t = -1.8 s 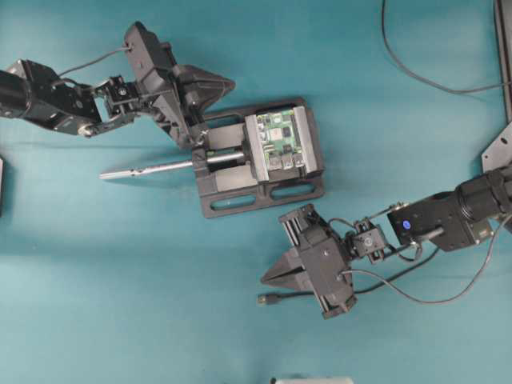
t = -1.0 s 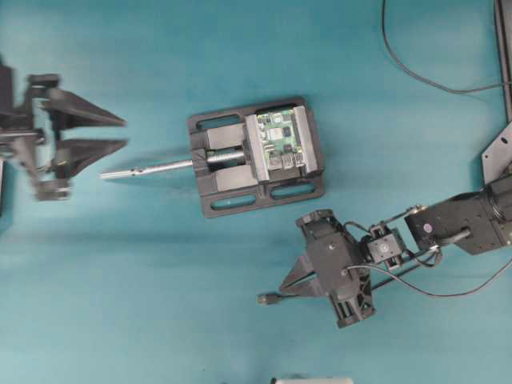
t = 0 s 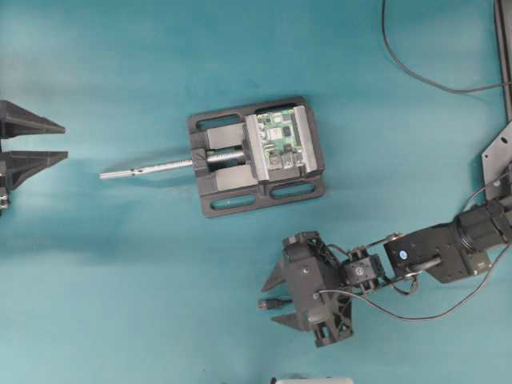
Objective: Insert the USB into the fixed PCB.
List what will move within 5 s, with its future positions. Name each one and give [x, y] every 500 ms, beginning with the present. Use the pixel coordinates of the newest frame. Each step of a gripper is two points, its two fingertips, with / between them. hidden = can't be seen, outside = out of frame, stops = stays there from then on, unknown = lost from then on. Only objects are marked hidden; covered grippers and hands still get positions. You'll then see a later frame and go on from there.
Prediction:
black USB cable plug: [270, 304] [270, 305] [270, 305] [269, 299] [269, 294] [279, 284] [294, 234] [314, 207] [314, 195] [309, 186] [305, 179]
right gripper: [262, 291]/[271, 319] [271, 290]/[277, 319] [272, 288]/[275, 315] [268, 289]/[270, 304] [268, 290]/[269, 299] [277, 280]/[278, 287] [298, 230]/[294, 240] [320, 206]/[312, 214] [321, 197]/[312, 202] [315, 188]/[307, 193] [311, 181]/[302, 185]

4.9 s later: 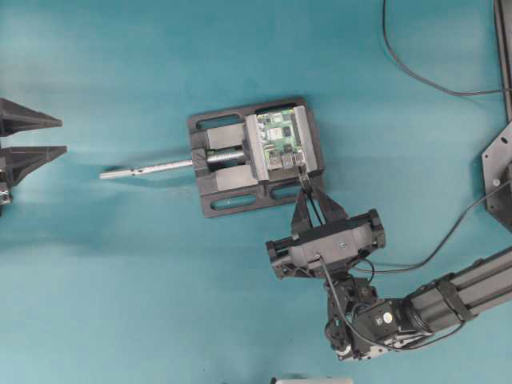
right gripper: [311, 182]/[302, 186] [310, 180]/[301, 184] [309, 177]/[300, 181] [308, 175]/[299, 179] [308, 174]/[298, 178] [308, 174]/[297, 177] [307, 173]/[296, 176] [307, 172]/[296, 175] [307, 170]/[297, 174] stops

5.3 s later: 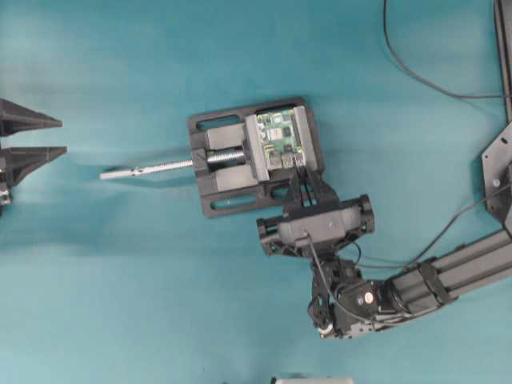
right gripper: [307, 165]/[295, 168] [307, 164]/[295, 167] [306, 163]/[294, 166] [308, 166]/[290, 171] [312, 177]/[295, 186] [326, 156]/[310, 171] [347, 139]/[333, 162] [377, 129]/[367, 159] [406, 118]/[400, 156] [416, 121]/[413, 162] [415, 132]/[415, 173]

